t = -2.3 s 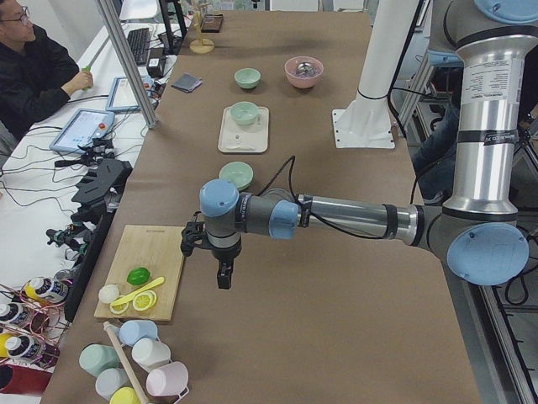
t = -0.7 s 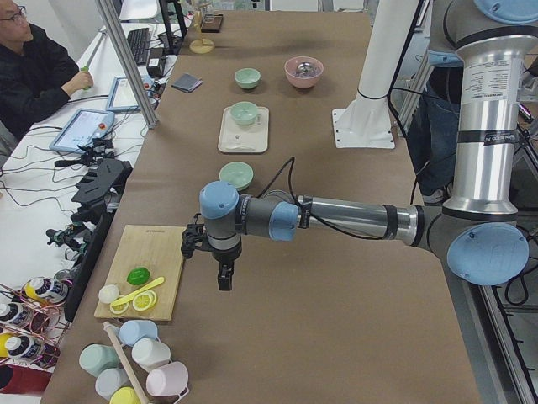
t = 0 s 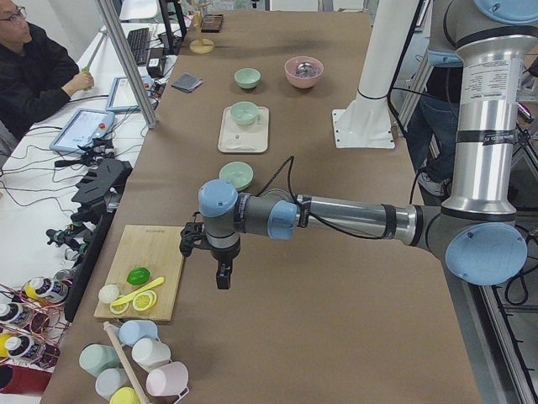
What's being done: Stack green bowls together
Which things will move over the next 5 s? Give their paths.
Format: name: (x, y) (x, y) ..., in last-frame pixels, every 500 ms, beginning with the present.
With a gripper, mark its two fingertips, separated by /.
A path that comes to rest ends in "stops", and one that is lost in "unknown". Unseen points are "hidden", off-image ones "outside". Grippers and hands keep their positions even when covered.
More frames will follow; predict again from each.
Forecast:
green bowl: (236, 175) (236, 175) (236, 175) (236, 175) (236, 175) (236, 176) (235, 177) (234, 174) (233, 171) (227, 154) (220, 137)
robot's left gripper: (226, 286)/(231, 258) (225, 283)/(230, 255) (222, 278)/(228, 250) (209, 246)/(219, 219) (207, 202)/(214, 180) (226, 191)/(231, 172) (231, 196)/(236, 180) (235, 191)/(236, 188) (230, 178)/(230, 178) (223, 157)/(223, 156) (223, 151)/(223, 150)
robot's right gripper: (255, 8)/(258, 2) (255, 8)/(258, 2) (255, 8)/(258, 2) (253, 8)/(256, 2) (251, 10)/(253, 5) (249, 15)/(251, 9) (249, 17)/(251, 11) (247, 21)/(249, 15) (244, 26)/(245, 19) (242, 48)/(242, 40) (243, 69)/(243, 61)

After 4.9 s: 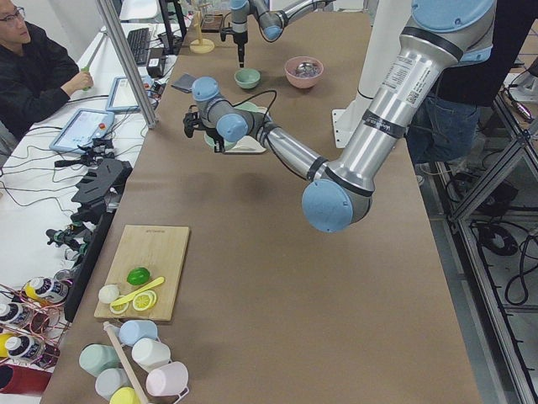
green bowl: (220, 137) (220, 136) (221, 132) (225, 120) (230, 108) (234, 100) (239, 97) (240, 99) (241, 102) (242, 104) (243, 107)
green bowl: (247, 78) (247, 78) (247, 78) hidden hidden hidden (230, 57) stops
robot's left gripper: (223, 151)/(223, 151) (223, 150)/(223, 149) (222, 147)/(222, 146) (228, 137)/(228, 136) (236, 120)/(236, 119) (243, 102)/(242, 101) (243, 107)/(243, 107) (241, 112)/(241, 111) (243, 113)/(242, 112) stops
robot's right gripper: (242, 68)/(242, 59) (247, 76)/(247, 67) (246, 75)/(246, 72) (242, 68)/(242, 67) (235, 57)/(236, 56) (234, 53)/(234, 52) stops

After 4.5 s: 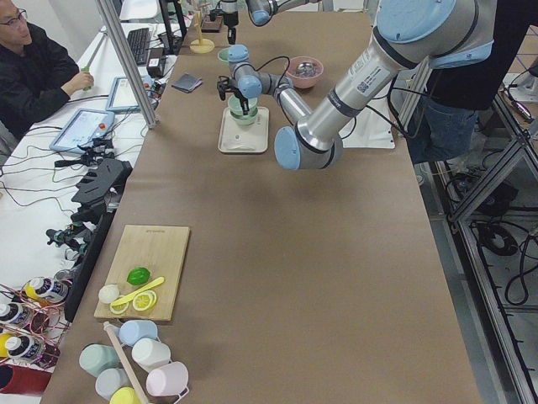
robot's left gripper: (245, 115)/(245, 114) (243, 117)/(243, 114) (241, 123)/(240, 107) (235, 123)/(235, 107) (227, 134)/(229, 117) (223, 139)/(226, 122) stops
robot's right gripper: (233, 52)/(233, 51) (233, 52)/(233, 51) (233, 52)/(233, 51) (230, 49)/(231, 49) (233, 62)/(233, 62) (245, 84)/(245, 83) (243, 89)/(243, 89) (243, 91)/(243, 91) (242, 93)/(242, 93) stops

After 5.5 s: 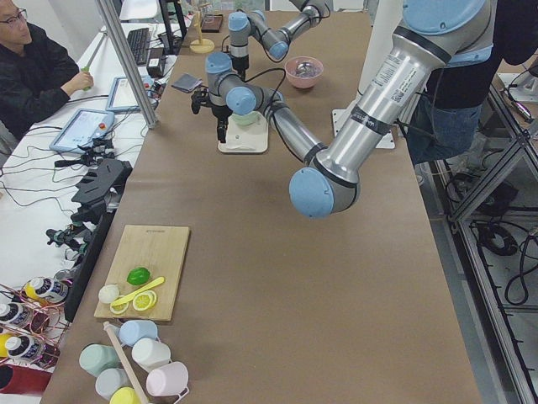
robot's left gripper: (223, 143)/(226, 126) (223, 143)/(226, 126) (223, 142)/(226, 125) (222, 144)/(224, 127) (209, 166)/(213, 149) (194, 206)/(201, 186) (202, 249)/(210, 223) (212, 266)/(219, 239) (219, 278)/(225, 250) stops
robot's right gripper: (241, 97)/(243, 88) (241, 97)/(243, 88) (239, 94)/(240, 86) (235, 80)/(237, 72) (235, 57)/(236, 48) (241, 32)/(241, 23) (255, 14)/(255, 6) (260, 11)/(261, 3) stops

